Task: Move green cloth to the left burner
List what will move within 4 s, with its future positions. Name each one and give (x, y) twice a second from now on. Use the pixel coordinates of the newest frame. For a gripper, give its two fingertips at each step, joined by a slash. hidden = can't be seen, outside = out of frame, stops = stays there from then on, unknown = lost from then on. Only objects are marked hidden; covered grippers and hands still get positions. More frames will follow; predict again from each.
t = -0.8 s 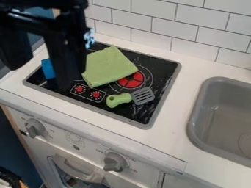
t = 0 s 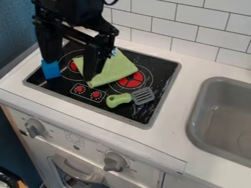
green cloth: (105, 66) (105, 66) (105, 66) (105, 66) (105, 66) (101, 65) (85, 59) (70, 55) (63, 55)
blue cube: (51, 68) (51, 68) (51, 68) (51, 68) (51, 68) (51, 68) (50, 68) (45, 69) (39, 70)
black robot gripper: (50, 62)/(89, 80) (60, 62)/(95, 76) (71, 63)/(102, 72) (81, 64)/(109, 69) (84, 67)/(111, 69) (83, 68)/(109, 69) (66, 64)/(92, 63) (52, 62)/(77, 59) (44, 61)/(69, 58)

